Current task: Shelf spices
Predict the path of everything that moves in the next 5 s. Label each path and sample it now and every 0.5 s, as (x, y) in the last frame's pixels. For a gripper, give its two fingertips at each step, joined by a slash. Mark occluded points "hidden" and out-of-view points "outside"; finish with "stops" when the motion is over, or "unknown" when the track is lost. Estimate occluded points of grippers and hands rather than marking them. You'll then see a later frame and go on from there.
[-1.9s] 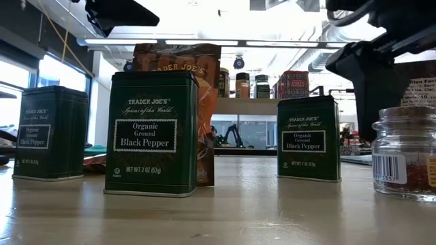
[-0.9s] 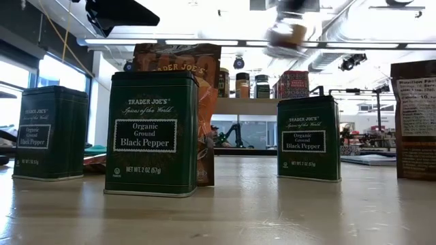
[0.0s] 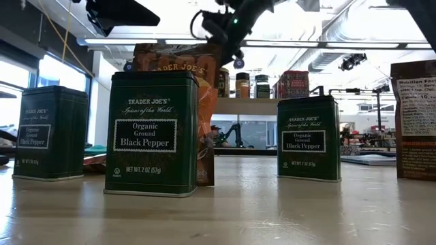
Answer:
robot's left gripper: (160, 21)/outside (160, 21)/outside (160, 21)/outside (155, 15)/outside (154, 14)/outside (154, 14)/outside (155, 14)/outside (154, 14)/outside (157, 16)/outside (169, 10)/outside (169, 10)/outside
robot's right gripper: (202, 67)/(207, 69) (198, 73)/(205, 76) (196, 64)/(204, 68) (222, 77)/(226, 78) (208, 92)/(210, 92) (210, 83)/(213, 83) (211, 58)/(213, 58) (221, 14)/(222, 16) outside outside (323, 29)/(322, 34)

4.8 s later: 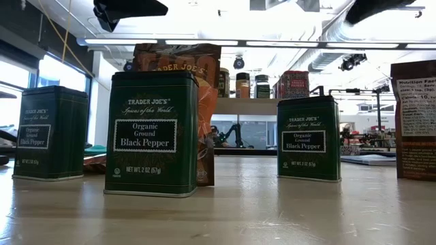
green black pepper tin: (309, 139) (309, 139) (309, 139) (309, 139) (309, 139) (292, 94) (244, 42) (244, 72) (243, 84) stops
robot's right gripper: (355, 15)/(352, 20) (318, 26)/(312, 37) (275, 42)/(274, 52) (290, 79)/(287, 96) (295, 123)/(298, 128) (283, 86)/(283, 91) (240, 33)/(240, 36) (238, 69)/(238, 71) (238, 78)/(238, 80) stops

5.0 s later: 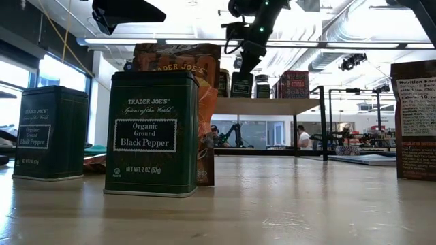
robot's left gripper: (166, 17)/outside (166, 17)/outside (166, 17)/outside (164, 14)/outside (160, 10)/outside (160, 11)/outside (160, 10)/outside (159, 10)/outside (150, 12)/outside (24, 34)/outside (36, 125)/outside
robot's right gripper: (239, 79)/(239, 77) (240, 80)/(240, 78) (242, 74)/(241, 69) (237, 67)/(235, 65) (241, 92)/(241, 92) (240, 93)/(240, 93) (245, 94)/(245, 94) (259, 65)/(259, 65) outside outside outside

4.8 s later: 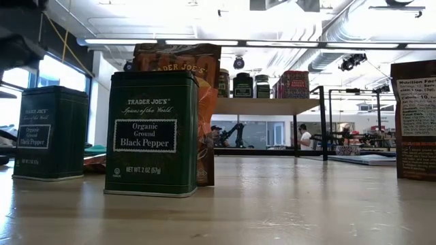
green black pepper tin: (51, 133) (51, 134) (66, 112) (145, 22) (237, 32) (243, 78) (243, 83) stops
robot's left gripper: outside (74, 109)/(17, 106) (74, 112)/(49, 109) (166, 6)/outside (242, 23)/(243, 19) (242, 70)/(244, 70) (244, 70)/(246, 70) (249, 70)/(251, 71) (254, 52)/(255, 56) (243, 76)/(243, 78) (243, 84)/(243, 85)

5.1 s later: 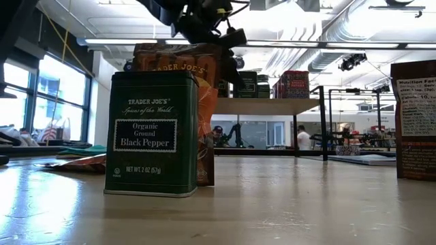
robot's left gripper: (244, 85)/(244, 85) (247, 83)/(247, 83) (257, 85)/(257, 85) (253, 85)/(253, 85) (242, 91)/(242, 91) (241, 90)/(241, 90) (247, 85)/(247, 85) (247, 85)/(247, 85) (259, 65)/(259, 65) outside outside

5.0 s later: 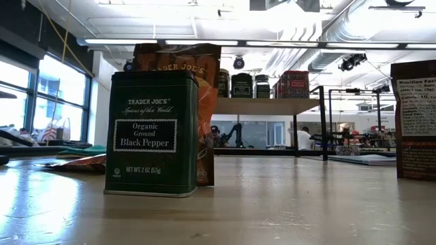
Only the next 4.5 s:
green black pepper tin: (152, 134) (170, 134) (187, 126) (192, 98) (198, 69) (247, 42) (242, 60) (243, 78) (244, 81) (244, 83)
orange-brown taco seasoning pouch: (175, 114) (185, 128) (203, 167) stops
robot's left gripper: outside (142, 84)/(101, 64) (167, 96)/(139, 85) (197, 111)/(162, 110) (197, 85)/(184, 81) (254, 21)/(254, 18) (238, 53)/(240, 53) (240, 72)/(241, 72) stops

